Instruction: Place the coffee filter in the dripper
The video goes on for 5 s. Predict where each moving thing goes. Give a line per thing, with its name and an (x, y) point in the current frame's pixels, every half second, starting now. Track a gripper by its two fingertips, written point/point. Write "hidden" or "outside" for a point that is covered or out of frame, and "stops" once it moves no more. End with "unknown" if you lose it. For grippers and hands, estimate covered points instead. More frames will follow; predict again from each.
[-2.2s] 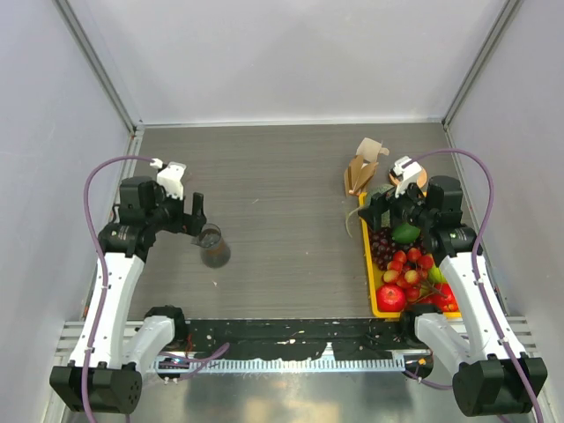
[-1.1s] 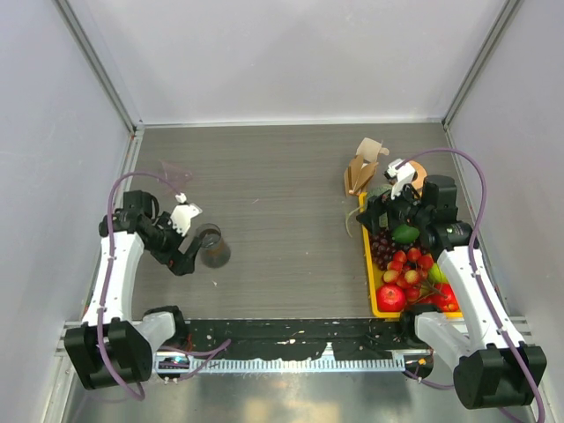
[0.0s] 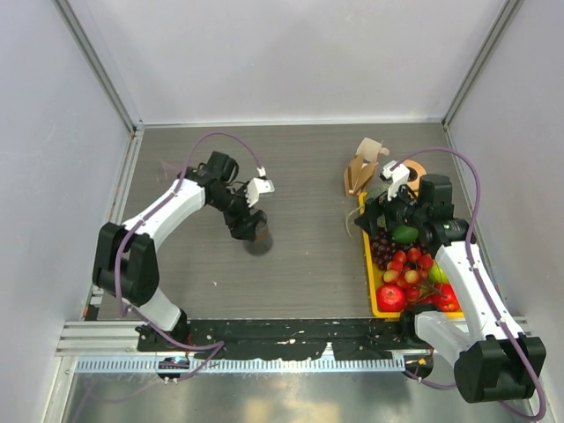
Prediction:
glass carafe: (256, 234) (265, 233) stops
wooden ring holder: (408, 174) (408, 174) (408, 174) (408, 174) (408, 174) (408, 174) (408, 174) (406, 171) (412, 159) (398, 147) (318, 177)
robot's left gripper: (250, 219)/(255, 239) (262, 210)/(267, 236) (219, 184)/(234, 214) (215, 207)/(232, 231) (220, 206)/(237, 229) (221, 209)/(238, 230) (222, 209)/(238, 230) (221, 209)/(237, 230) (220, 208)/(237, 230) (213, 205)/(234, 225) (232, 212)/(244, 229)
robot's right gripper: (356, 220)/(378, 205) (356, 220)/(377, 205) (356, 220)/(378, 203) (410, 153)/(440, 142) (415, 157)/(438, 159) (414, 167)/(436, 172) (407, 170)/(426, 176) (410, 173)/(418, 178) (423, 161)/(424, 162) (439, 124)/(441, 124) (320, 179)/(320, 178)

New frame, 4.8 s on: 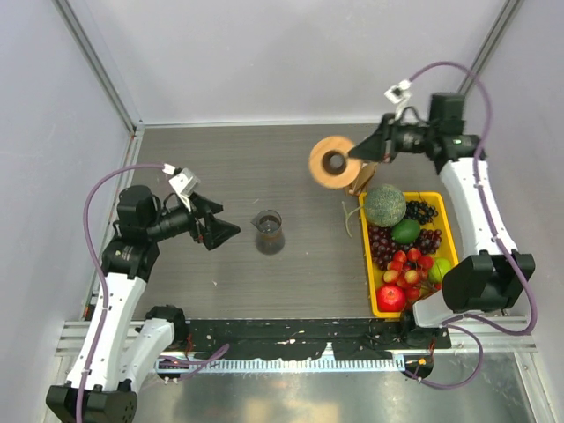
wooden ring holder: (335, 162) (280, 210) (274, 218) (275, 218) (269, 210) (269, 213) stops
robot's left gripper: (223, 207)/(240, 227) (247, 221)/(254, 236) (256, 225)/(258, 231) (258, 225)/(258, 225) (254, 219)/(254, 218) (253, 223)/(253, 222) (253, 225)/(253, 224) (246, 226)/(248, 218) (233, 223)/(236, 221) (244, 229)/(247, 227) (246, 228)/(250, 225)
robot's right gripper: (351, 153)/(352, 153) (293, 198)/(293, 197) (285, 205)/(285, 205) (285, 207)/(294, 202) (293, 208)/(309, 200) stops

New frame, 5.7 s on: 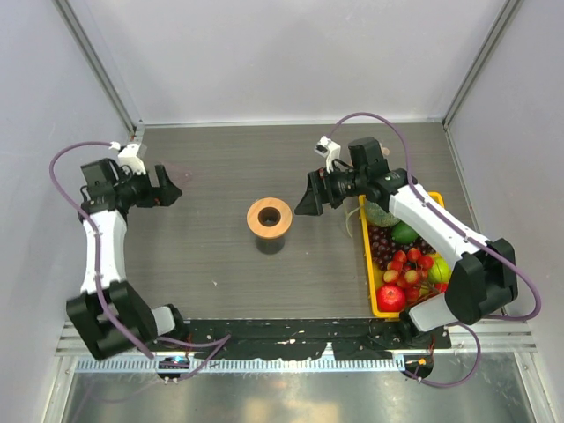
clear pink dripper cone: (175, 176) (175, 176) (175, 176) (174, 176) (178, 174) (189, 174) (196, 180) (211, 189) (243, 200) (260, 203) (266, 204)
robot's left gripper: (156, 191)/(181, 191) (155, 186)/(177, 185) (155, 166)/(171, 163) (172, 171)/(172, 171) (172, 165)/(173, 165) (186, 182)/(187, 182) (191, 189)/(191, 189) (195, 194)/(195, 195) (230, 210)/(230, 211) (245, 214)/(245, 215) (256, 213)/(256, 213)
robot's right gripper: (296, 212)/(311, 202) (297, 212)/(312, 201) (297, 211)/(312, 200) (297, 211)/(313, 200) (305, 212)/(320, 198) (296, 243)/(306, 231) (285, 239)/(292, 229) (282, 239)/(290, 229) (311, 214)/(325, 198) (323, 206)/(340, 192) (326, 207)/(342, 194)

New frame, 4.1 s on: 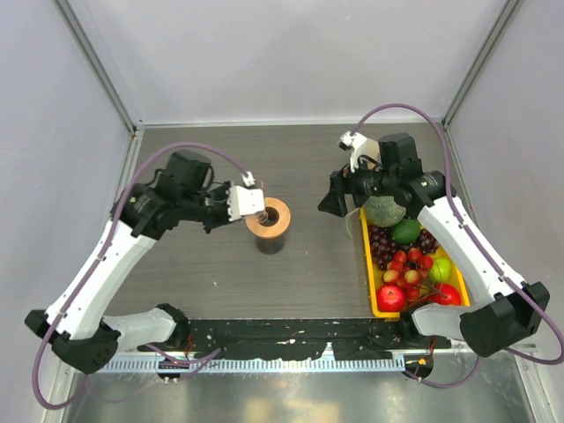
clear pink dripper cone: (255, 203) (261, 203) (268, 204) stops
robot's left gripper: (240, 215)/(240, 216) (249, 213)/(249, 213) (258, 214)/(258, 215) (262, 219)/(262, 219) (265, 204)/(261, 236) (217, 176)/(237, 197) (236, 194)/(250, 196) (241, 197)/(252, 196) (244, 197)/(251, 196) (248, 201)/(253, 200) (252, 201)/(255, 201)
robot's right gripper: (319, 208)/(335, 191) (325, 206)/(342, 193) (326, 207)/(342, 194) (327, 207)/(343, 194) (327, 208)/(343, 195) (313, 196)/(327, 186) (290, 197)/(302, 192) (285, 196)/(296, 193) (281, 197)/(289, 195) (282, 199)/(288, 197) (284, 201)/(286, 200)

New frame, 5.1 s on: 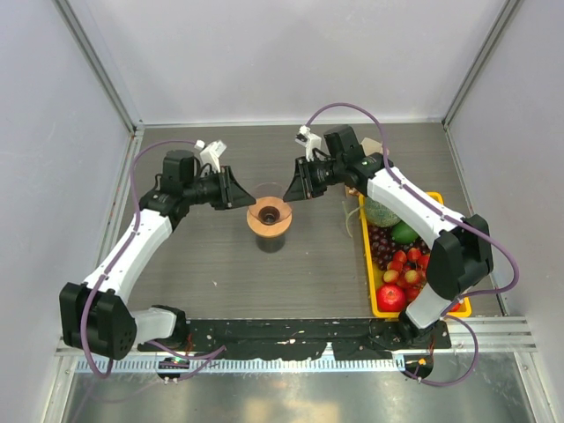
robot's left gripper: (252, 201)/(255, 200) (253, 196)/(256, 196) (253, 196)/(256, 196) (253, 196)/(256, 196) (253, 198)/(256, 198) (253, 198)/(256, 198) (252, 197)/(256, 197) (254, 202)/(262, 202) (247, 205)/(264, 205) (231, 179)/(252, 181) (211, 177)/(235, 185)
robot's right gripper: (285, 201)/(287, 200) (285, 198)/(287, 197) (285, 198)/(287, 197) (285, 198)/(287, 197) (284, 198)/(286, 197) (283, 198)/(286, 197) (283, 198)/(286, 196) (277, 206)/(285, 201) (275, 205)/(289, 196) (299, 175)/(317, 164) (342, 185)/(360, 174)

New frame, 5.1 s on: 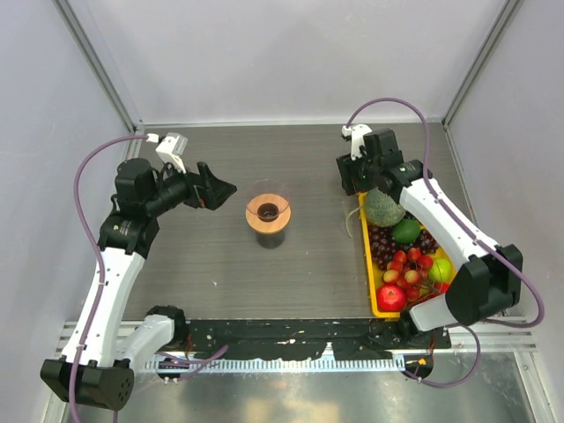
brown paper coffee filter: hidden (356, 173) (356, 173) (355, 172) (351, 169) (332, 163) (307, 202) (291, 231) (285, 235) (283, 226) (282, 216)
robot's left gripper: (211, 179)/(235, 185) (212, 180)/(236, 185) (213, 182)/(236, 186) (211, 173)/(235, 177) (214, 180)/(237, 183) (213, 166)/(236, 175) (238, 178)/(252, 213) (273, 205)/(277, 239) (287, 225)/(287, 240) (289, 225)/(289, 226) (287, 211)/(287, 211)
robot's right gripper: (344, 186)/(361, 178) (337, 183)/(351, 179) (338, 178)/(349, 175) (344, 175)/(344, 175) (345, 163)/(345, 163) (339, 155)/(339, 155) (332, 189)/(332, 188) (319, 229)/(319, 229) (311, 229)/(311, 229) (305, 245)/(308, 211) (293, 235)/(297, 202)

